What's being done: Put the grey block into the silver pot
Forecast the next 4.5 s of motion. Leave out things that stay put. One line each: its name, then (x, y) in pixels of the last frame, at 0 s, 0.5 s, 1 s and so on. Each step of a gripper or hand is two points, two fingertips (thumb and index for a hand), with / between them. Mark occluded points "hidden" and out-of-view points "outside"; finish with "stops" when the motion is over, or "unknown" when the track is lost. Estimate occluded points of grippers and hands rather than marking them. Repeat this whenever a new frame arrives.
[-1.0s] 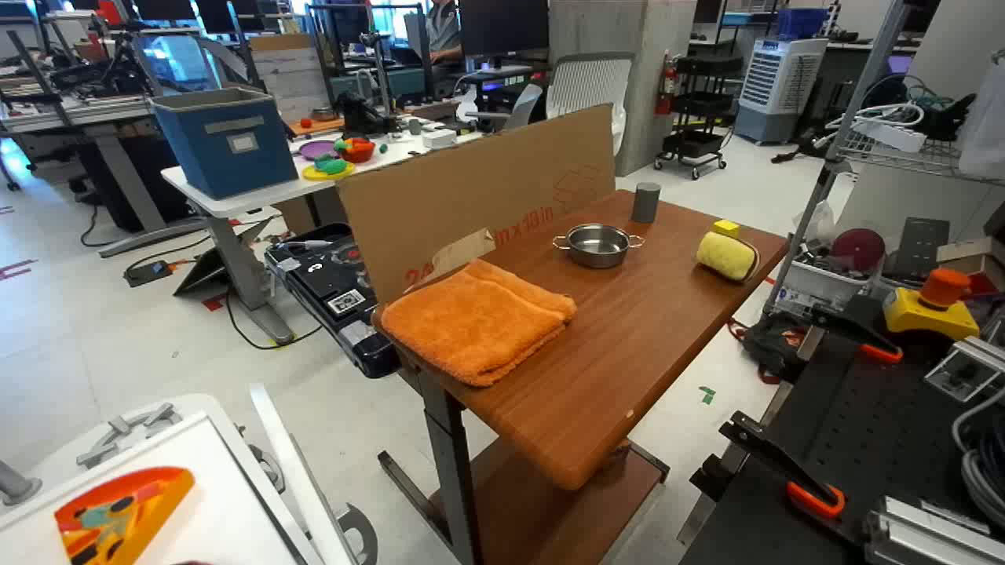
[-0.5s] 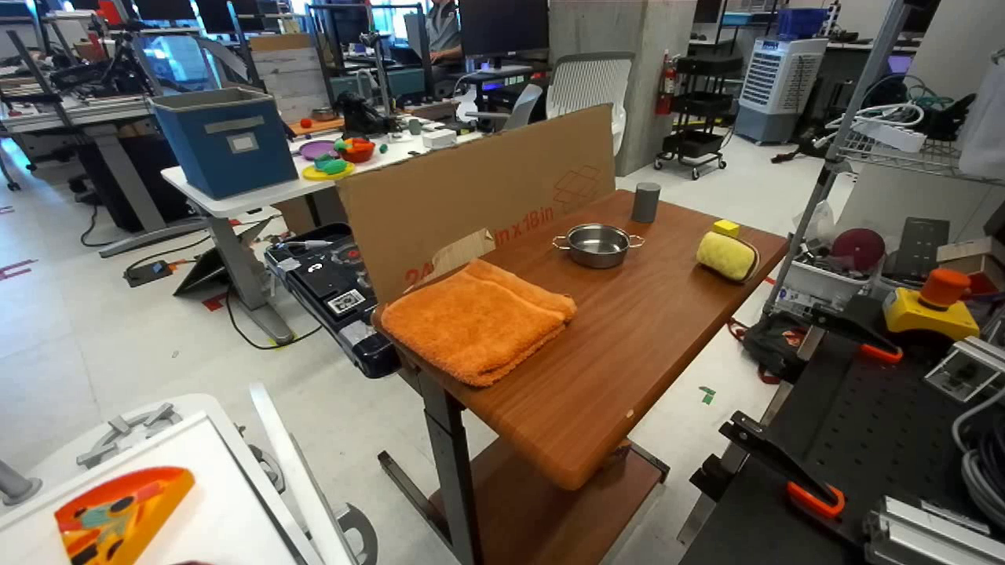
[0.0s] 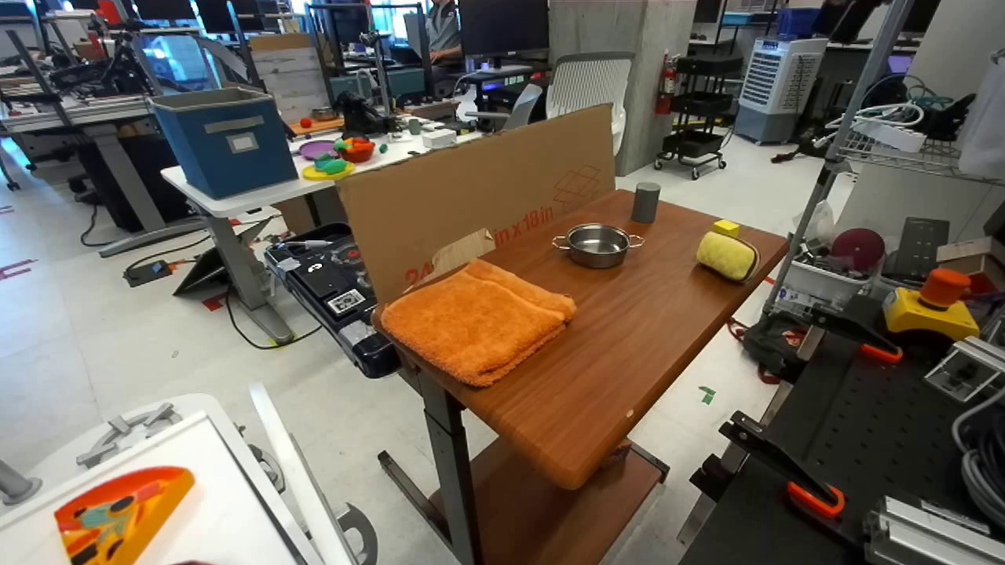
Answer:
grey cylindrical block: (645, 202) (645, 202) (645, 202) (645, 202) (645, 202) (638, 199) (619, 195) (604, 205) (612, 221) (614, 223)
human hand: outside outside (988, 99)/(967, 110) (972, 118)/(944, 134) (967, 125)/(940, 142) (980, 121)/(955, 135) outside outside outside (999, 110)/(978, 122)
gripper: (842, 42)/(823, 35) (735, 92)/(705, 96) (697, 131)/(665, 140) (676, 161)/(644, 171) (663, 183)/(632, 195) (651, 197)/(637, 204) (618, 177)/(605, 183) (610, 194)/(598, 201) (619, 217)/(607, 225) (620, 215)/(609, 224)

